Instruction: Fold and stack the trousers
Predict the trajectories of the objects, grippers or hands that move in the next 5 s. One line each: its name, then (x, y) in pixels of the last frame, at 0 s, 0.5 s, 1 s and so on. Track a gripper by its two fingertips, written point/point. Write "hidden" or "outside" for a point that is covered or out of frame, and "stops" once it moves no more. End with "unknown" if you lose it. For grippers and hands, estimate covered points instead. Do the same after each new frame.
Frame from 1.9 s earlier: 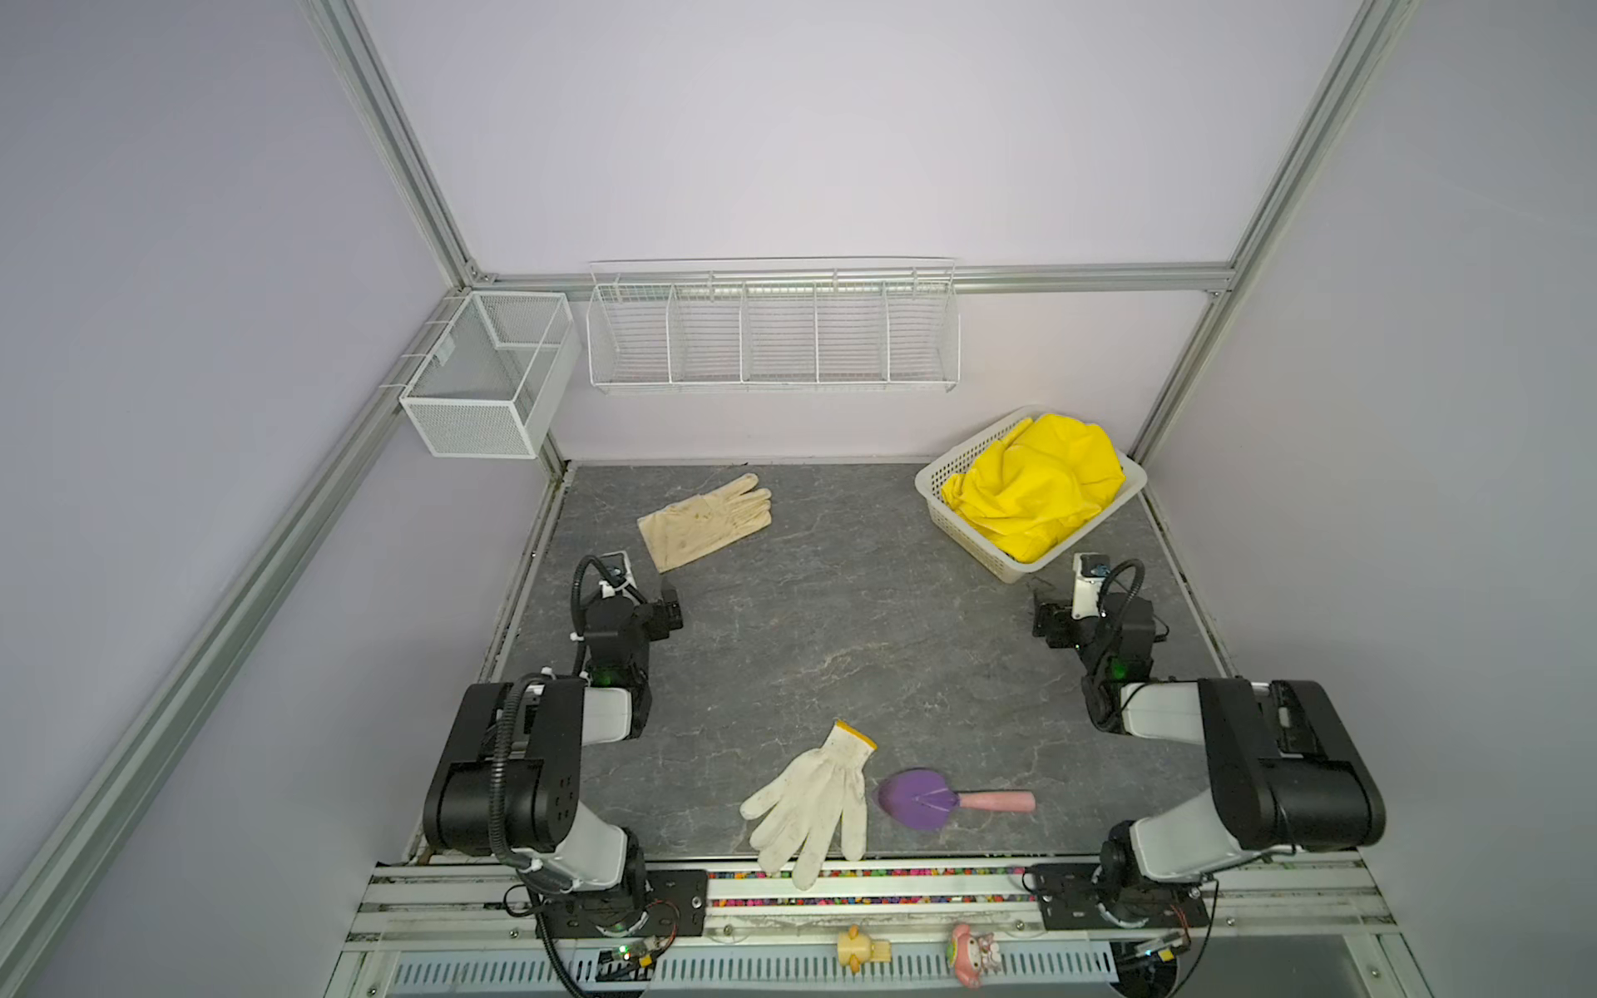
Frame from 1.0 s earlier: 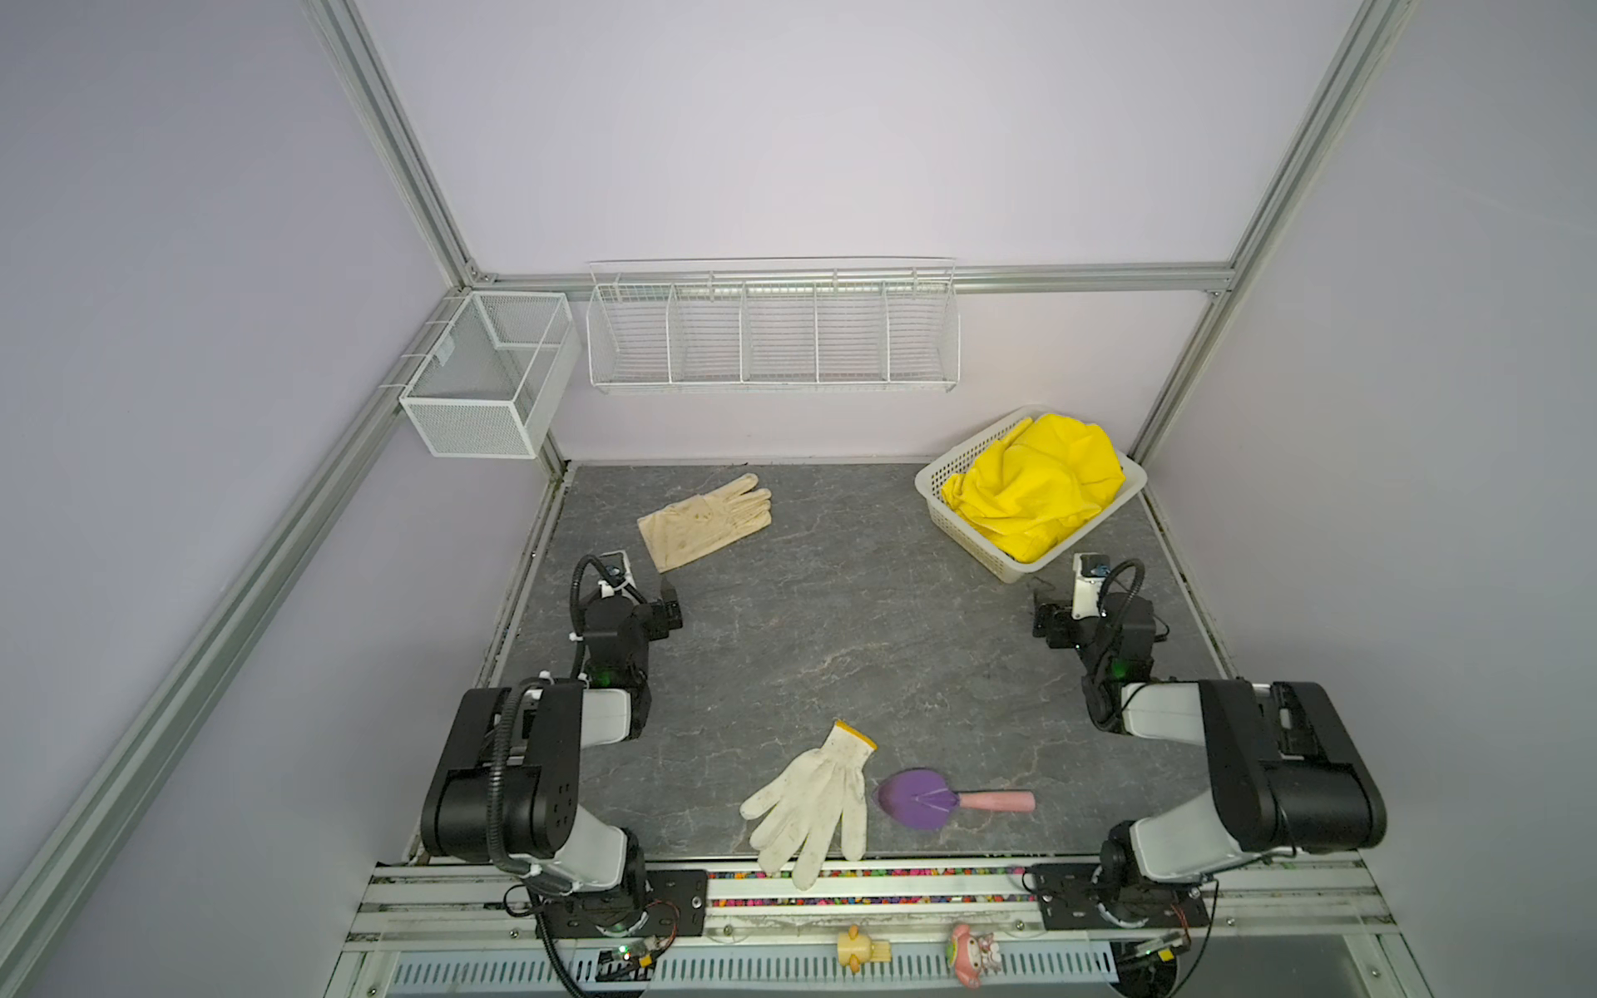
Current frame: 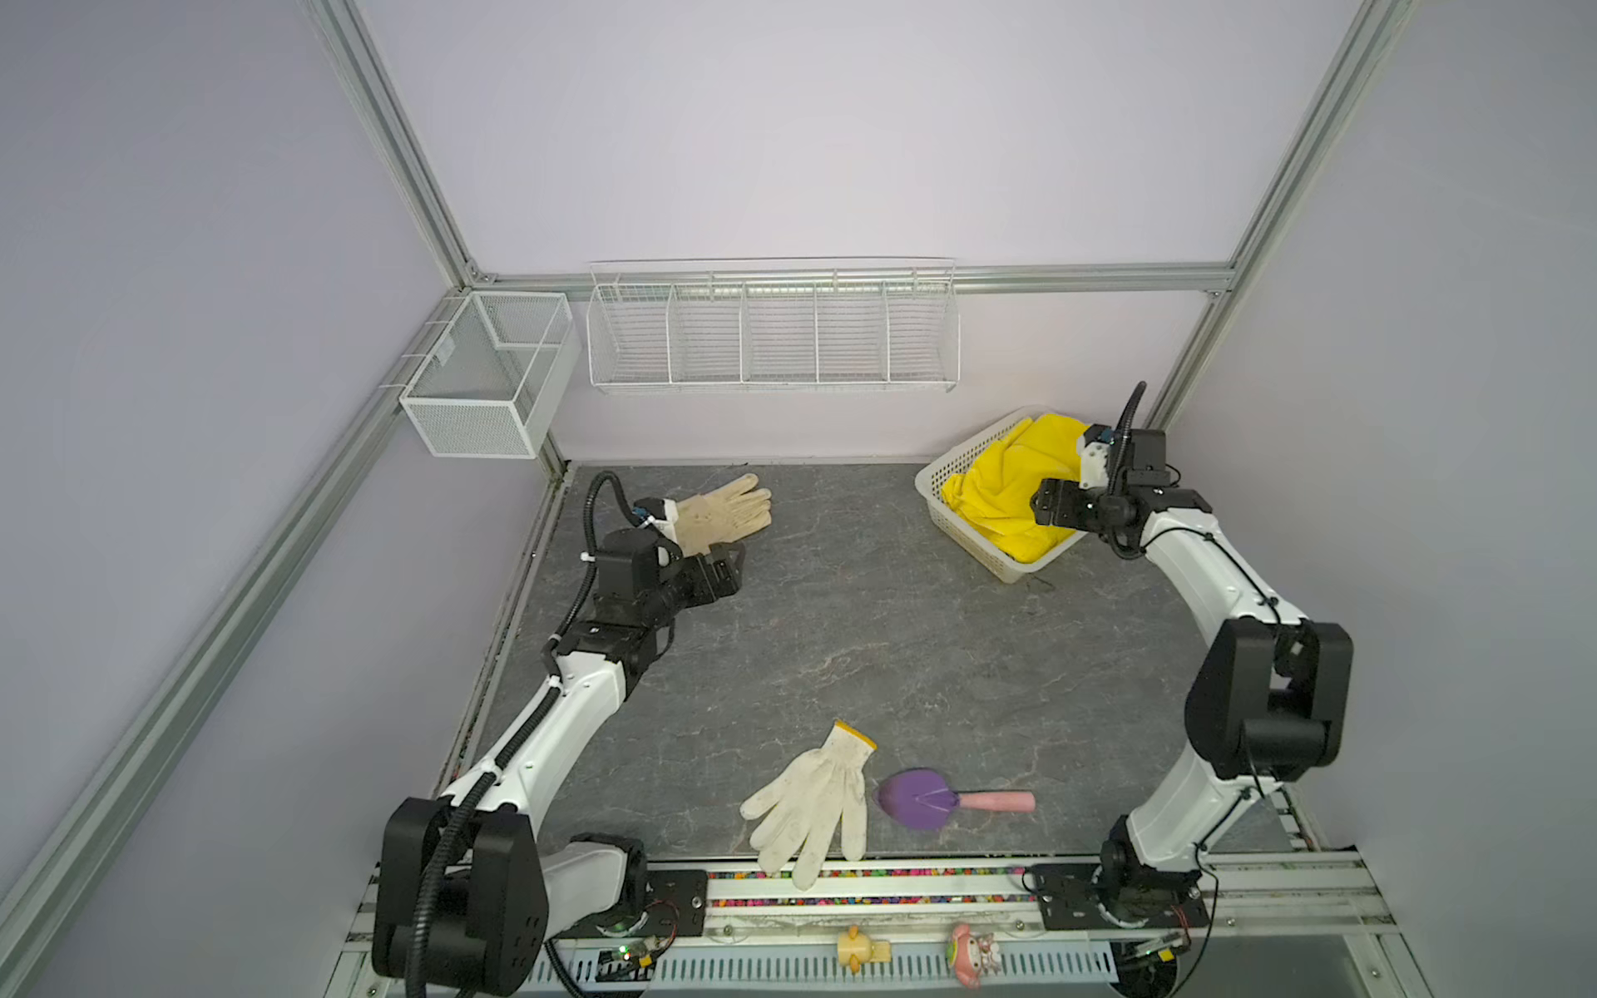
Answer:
yellow trousers: (1033, 484) (1033, 484) (1031, 486) (1028, 469) (1037, 408) (951, 393) (888, 465) (857, 598) (853, 616) stops
robot's left gripper: (686, 561)/(739, 549) (717, 570)/(765, 557) (719, 573)/(767, 559) (717, 576)/(766, 561) (714, 567)/(763, 553) (694, 545)/(748, 532) (648, 564)/(705, 544) (646, 581)/(703, 558) (705, 627)/(761, 612) (740, 653)/(799, 646) (750, 641)/(788, 638)
robot's right gripper: (1033, 500)/(1081, 507) (1019, 501)/(1063, 517) (997, 521)/(1030, 535) (1022, 472)/(1029, 476) (1044, 369)/(1051, 371) (920, 358)/(930, 350) (828, 472)/(836, 463) (791, 627)/(816, 602) (908, 572)/(951, 554) (948, 625)/(996, 627) (920, 607)/(966, 609)

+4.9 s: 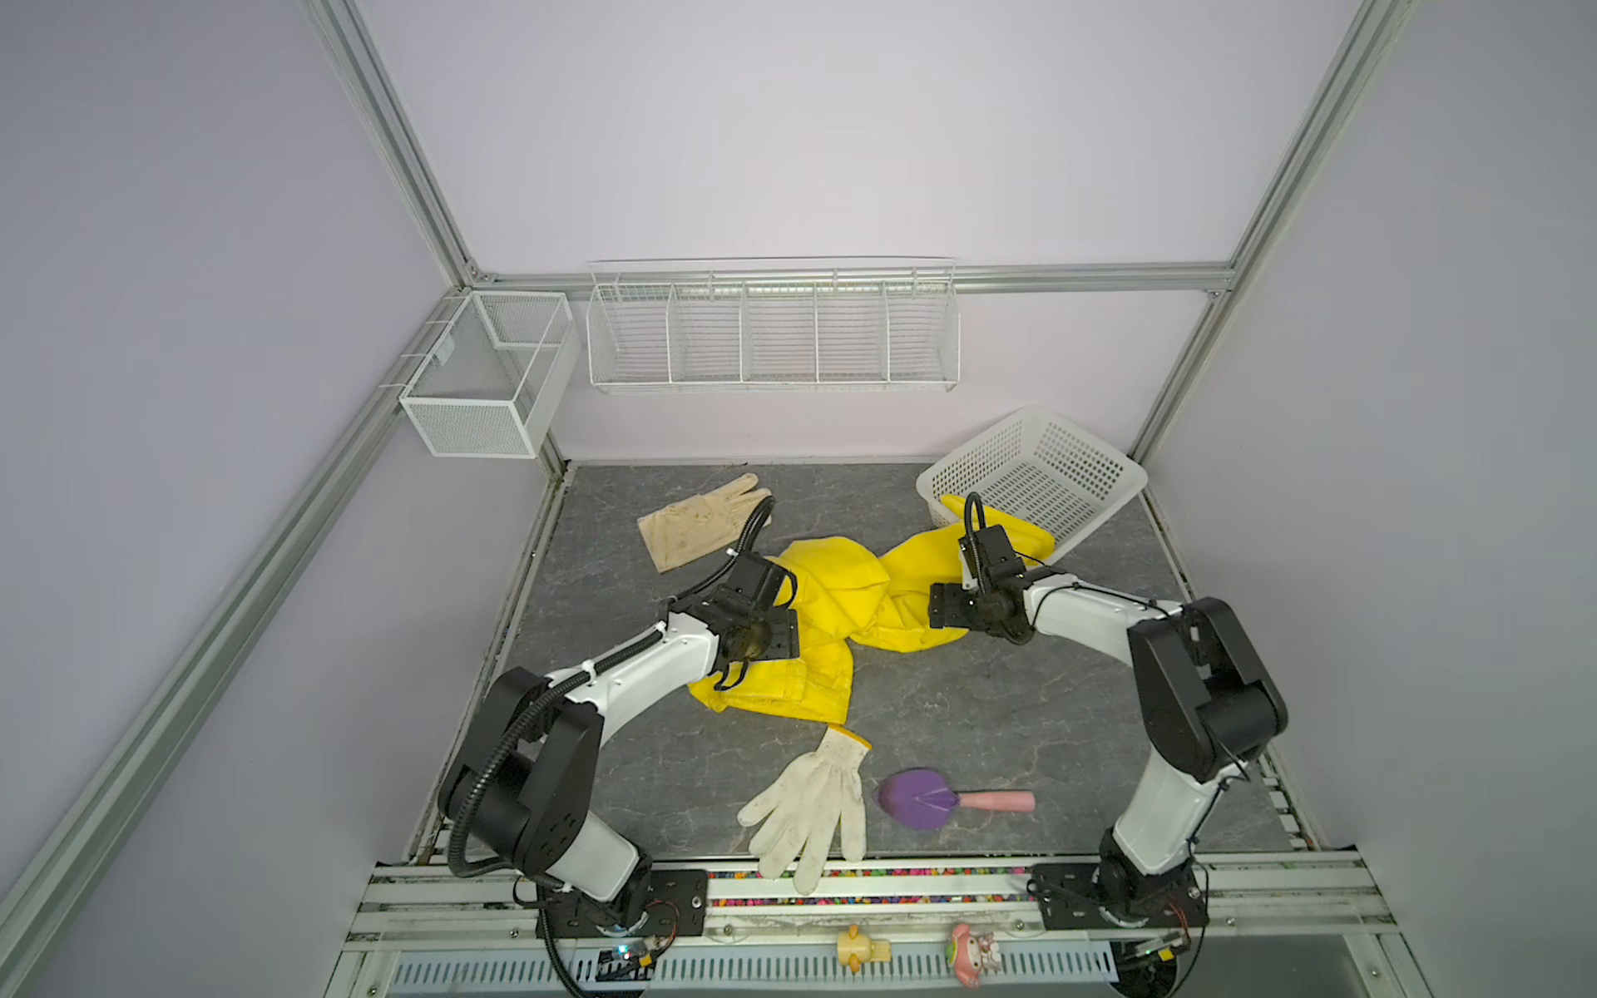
yellow trousers: (853, 616) (838, 616) (808, 619) (771, 630) (744, 648) stops
robot's left gripper: (749, 639)/(793, 636) (745, 641)/(766, 639) (710, 614)/(720, 612) (698, 585)/(703, 585) (684, 578)/(690, 577) (713, 602)/(716, 601) (663, 576)/(695, 573) (610, 632)/(663, 620) (590, 720)/(634, 684) (621, 742)/(649, 711) (638, 716)/(639, 714)
robot's right gripper: (930, 611)/(976, 615) (909, 605)/(936, 603) (848, 599)/(849, 599) (791, 575)/(793, 573) (710, 586)/(713, 581) (842, 603)/(850, 596) (879, 655)/(908, 625) (862, 700)/(887, 646) (857, 708)/(876, 649) (858, 711)/(870, 656) (866, 689)/(868, 676)

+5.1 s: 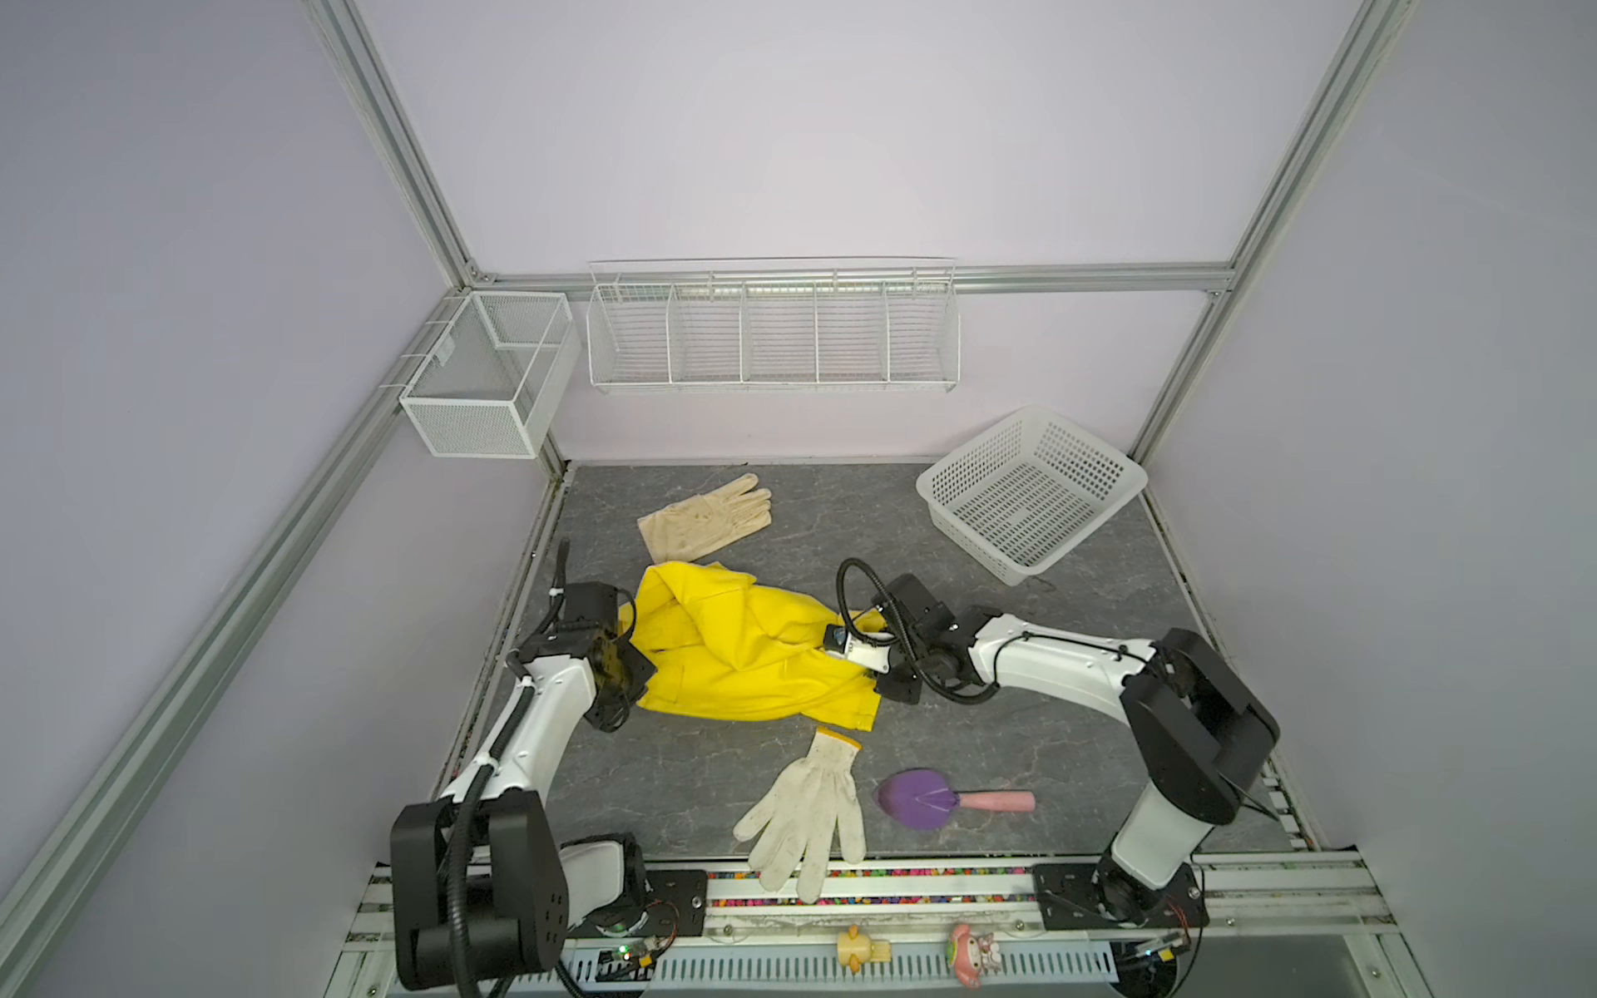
yellow trousers: (746, 649) (803, 581) (856, 534) (776, 603) (744, 662) (746, 664) (746, 665) (768, 645) (807, 614) (822, 628) (783, 662)
robot's left gripper: (631, 696)/(633, 694) (655, 530)/(657, 529) (764, 367)/(767, 366) (633, 511)/(636, 510) (552, 615)/(555, 614) (563, 634)/(566, 633) (575, 640)/(577, 638) (595, 610)/(598, 609) (645, 507)/(648, 506) (628, 557)/(630, 556) (572, 685)/(574, 684)
robot's right gripper: (870, 676)/(872, 668) (951, 554)/(954, 550) (1026, 518)/(1031, 512) (840, 665)/(842, 658) (797, 663)/(810, 615) (821, 583)/(856, 568) (784, 579)/(812, 577) (833, 566)/(835, 565) (1012, 477)/(1016, 475) (893, 504)/(899, 500) (834, 628)/(840, 624)

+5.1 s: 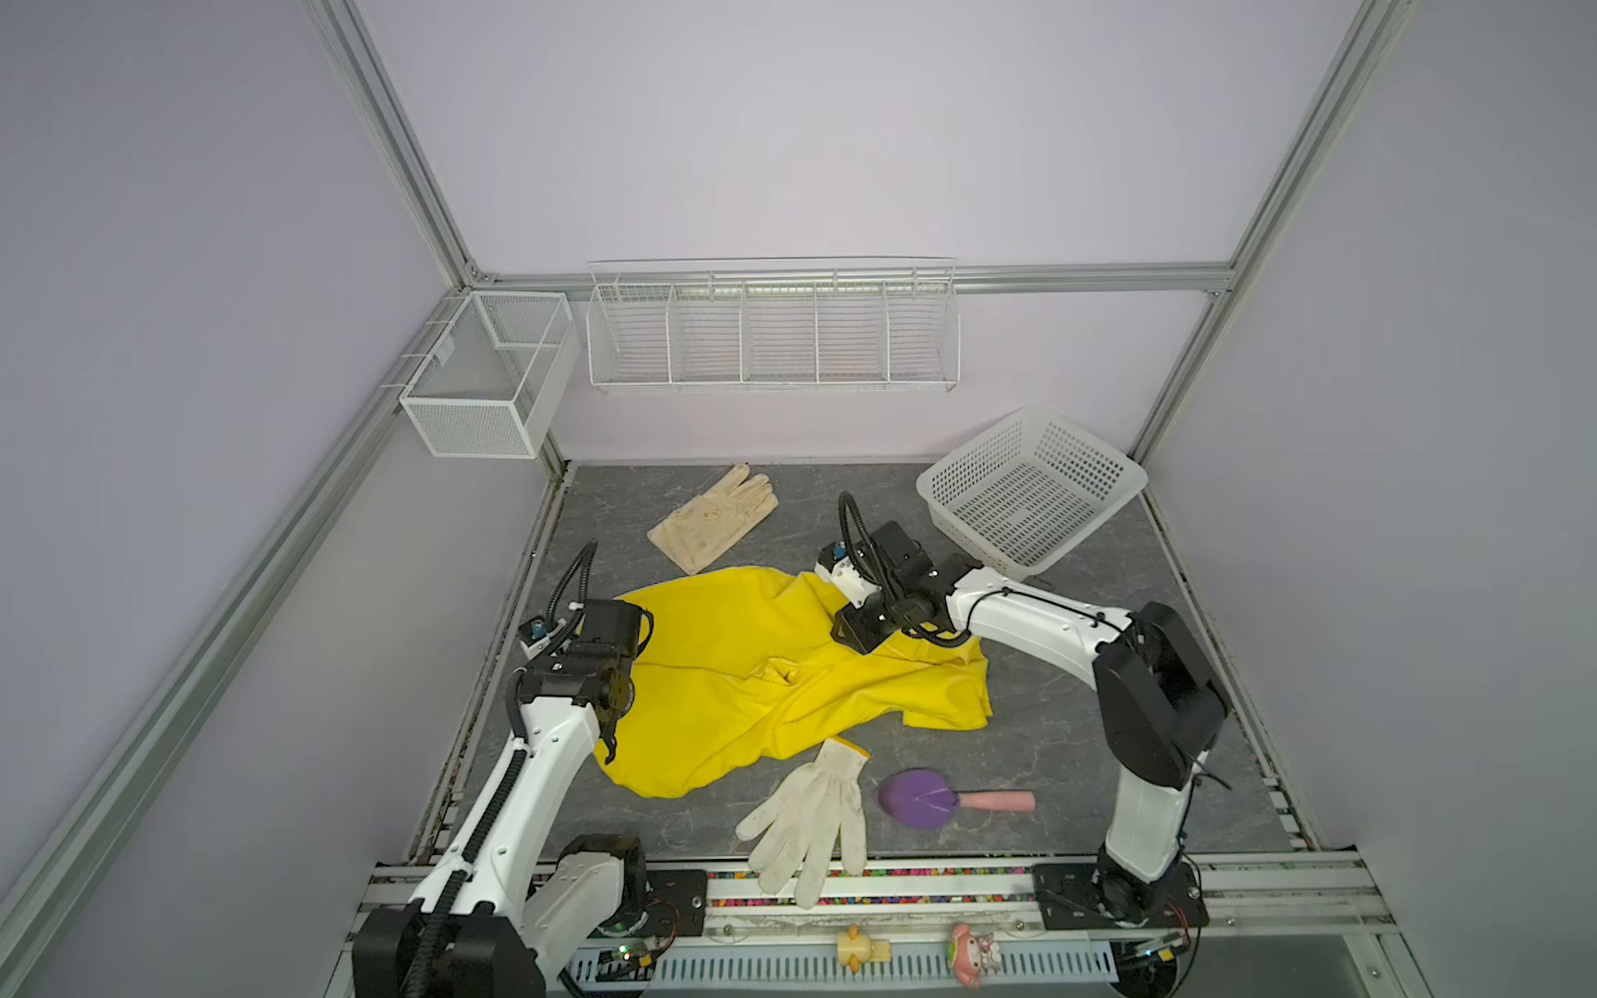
yellow trousers: (771, 671) (761, 674) (761, 674) (758, 675) (744, 679) (734, 681) (734, 681) (734, 681) (738, 681) (749, 678) (751, 675)
robot's left gripper: (567, 708)/(570, 706) (551, 684)/(590, 648) (635, 657)/(666, 629) (643, 665)/(671, 643) (630, 652)/(658, 635) (620, 640)/(652, 623) (679, 654)/(714, 633) (689, 687)/(725, 664) (687, 692)/(722, 669) (671, 702)/(704, 686) (635, 702)/(668, 686)
robot's right gripper: (833, 637)/(845, 627) (904, 606)/(945, 590) (924, 622)/(971, 612) (943, 636)/(950, 634) (911, 653)/(918, 647) (880, 688)/(909, 649) (953, 739)/(970, 685) (889, 770)/(893, 710) (933, 666)/(935, 662) (1009, 582)/(1011, 581) (1023, 613)/(1028, 610)

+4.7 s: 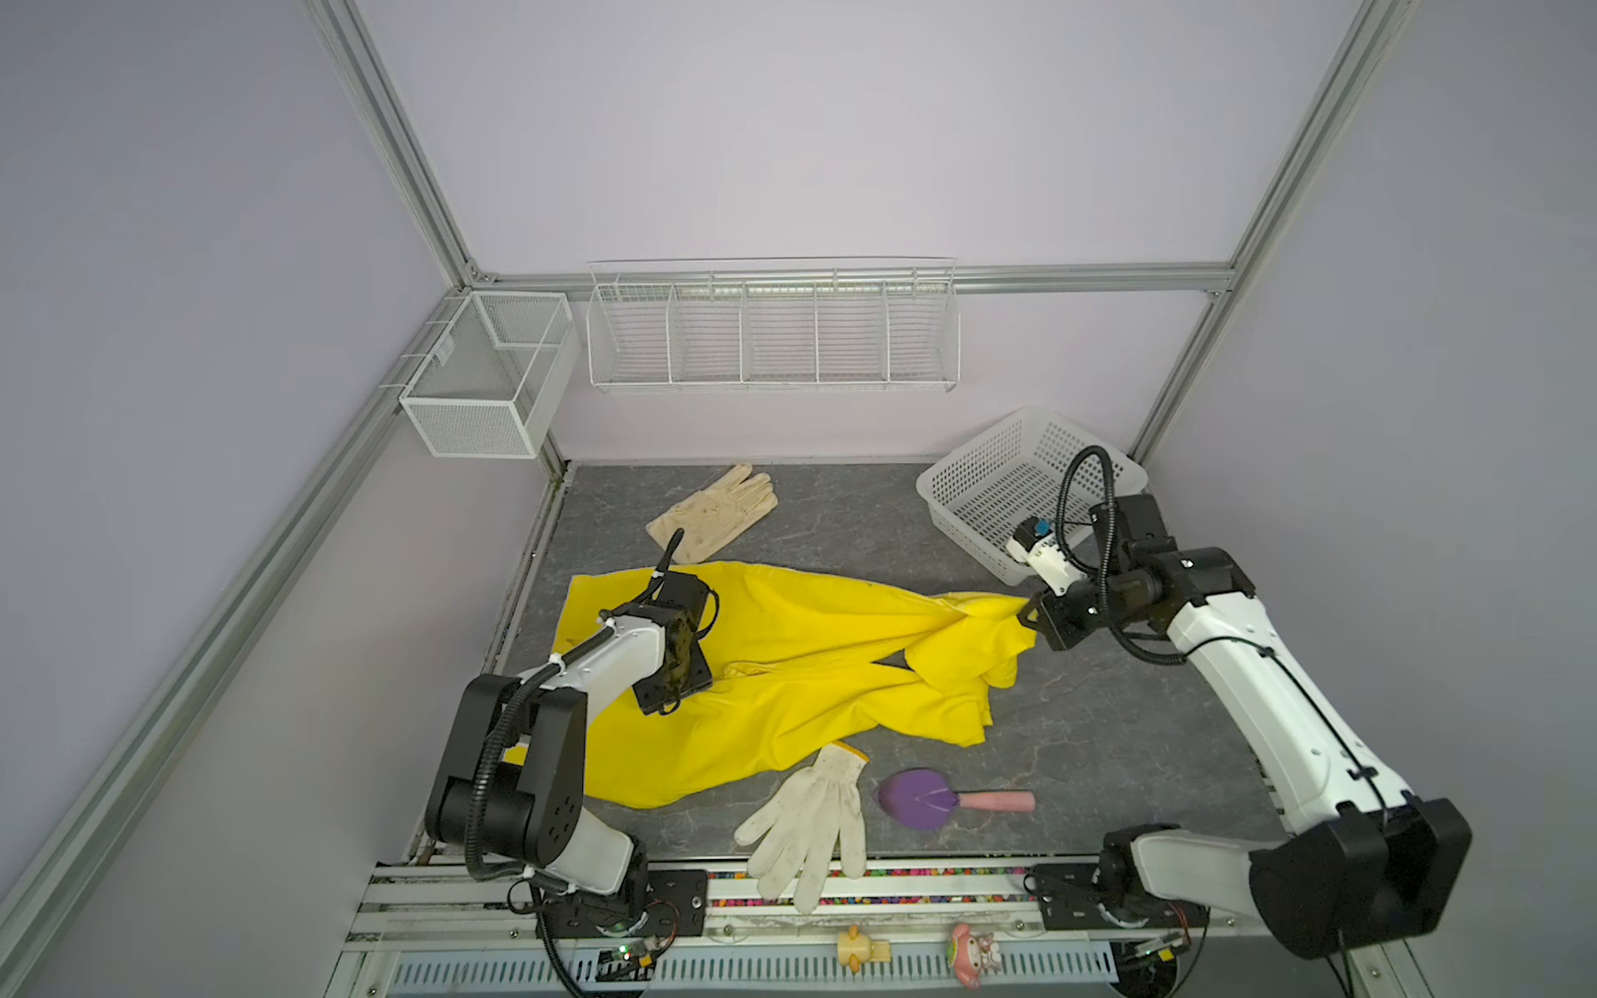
yellow trousers: (754, 676) (749, 674) (749, 674) (749, 674) (750, 674) (778, 669) (794, 666) stops
robot's left gripper: (657, 700)/(691, 685) (628, 695)/(662, 679) (649, 669)/(689, 649) (698, 665)/(736, 643) (714, 660)/(750, 640) (696, 672)/(729, 657) (669, 667)/(698, 655) (677, 652)/(713, 637) (673, 687)/(719, 665) (666, 728)/(712, 695) (667, 727)/(713, 693)
robot's right gripper: (1021, 620)/(1023, 618) (992, 590)/(1005, 582) (993, 614)/(1038, 605) (931, 673)/(966, 672) (961, 658)/(967, 656) (1098, 595)/(1104, 593) (1160, 590)/(1169, 588) (1159, 600)/(1208, 598) (1043, 600)/(1088, 607) (975, 717)/(1015, 722) (955, 723)/(979, 721)

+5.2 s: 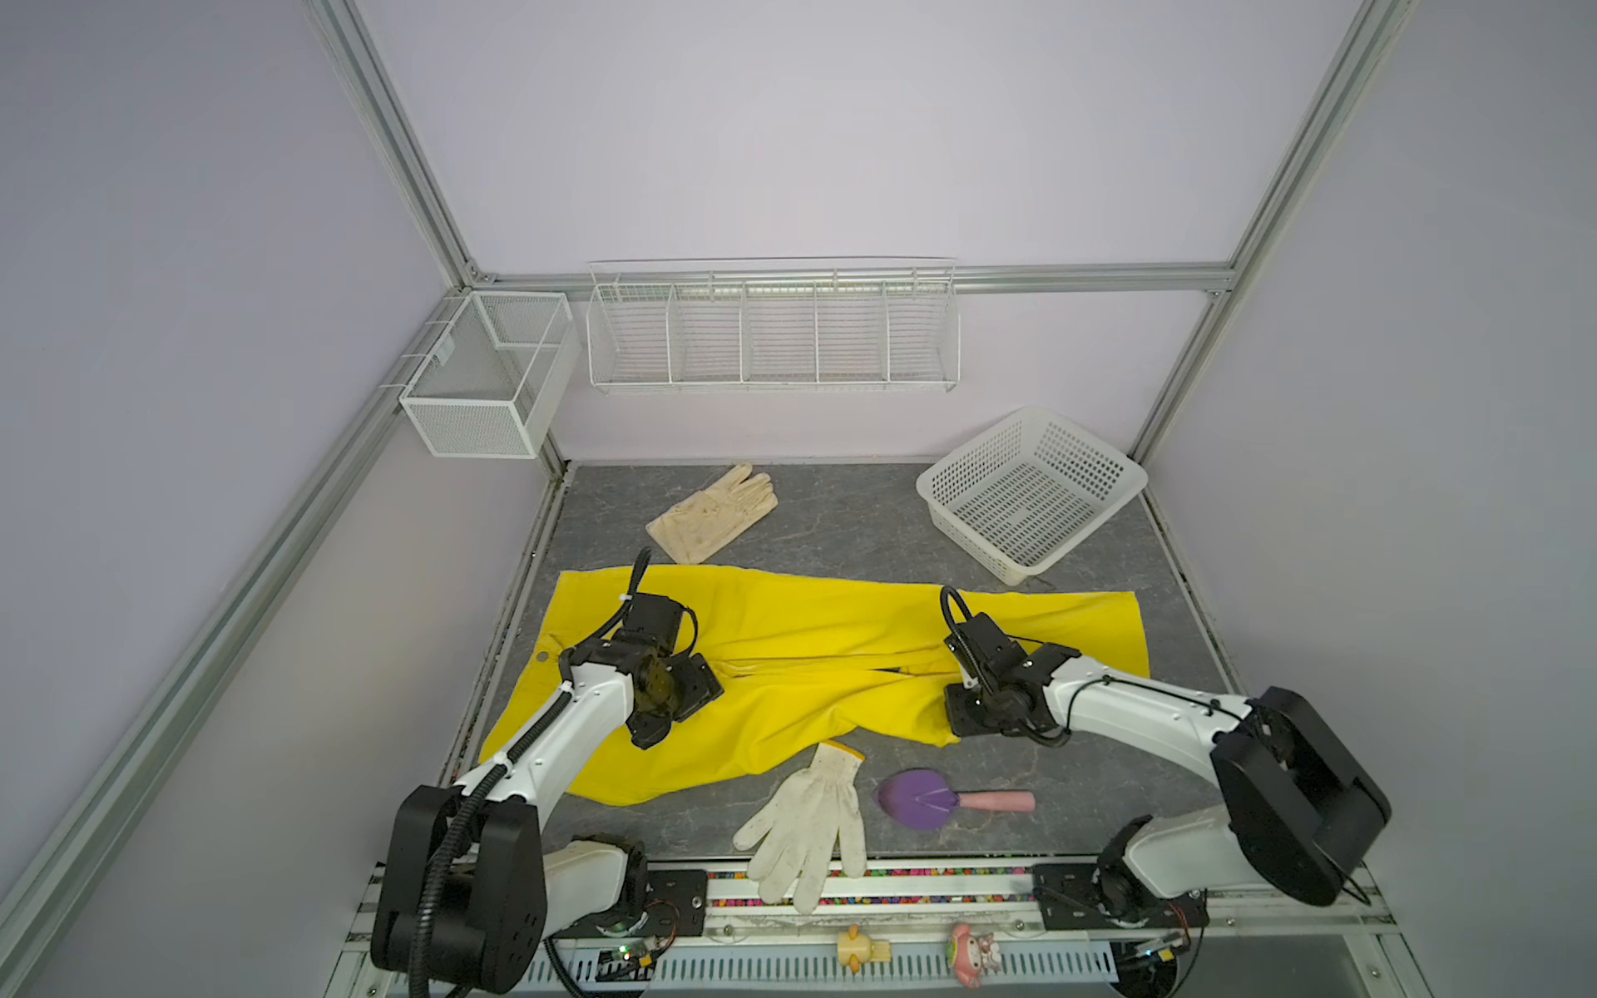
yellow trousers: (794, 666) (798, 664) (823, 664) (835, 669) (846, 674) (851, 676) (851, 676) (856, 676) stops
robot's left gripper: (667, 727)/(713, 692) (654, 736)/(701, 703) (662, 720)/(702, 693) (638, 719)/(673, 696) (643, 712)/(684, 683) (646, 737)/(685, 709) (639, 729)/(671, 707) (632, 724)/(664, 702) (627, 719)/(658, 698) (616, 706)/(653, 681) (630, 688)/(671, 659)
robot's right gripper: (952, 718)/(970, 716) (996, 694)/(999, 694) (1077, 689)/(1082, 690) (1126, 686)/(1133, 689) (1093, 708)/(1129, 728) (1058, 700)/(1093, 709) (1094, 692)/(1100, 694) (1181, 705)/(1182, 705) (1225, 738)/(1229, 741) (1219, 704)/(1255, 734) (1192, 711)/(1234, 753)

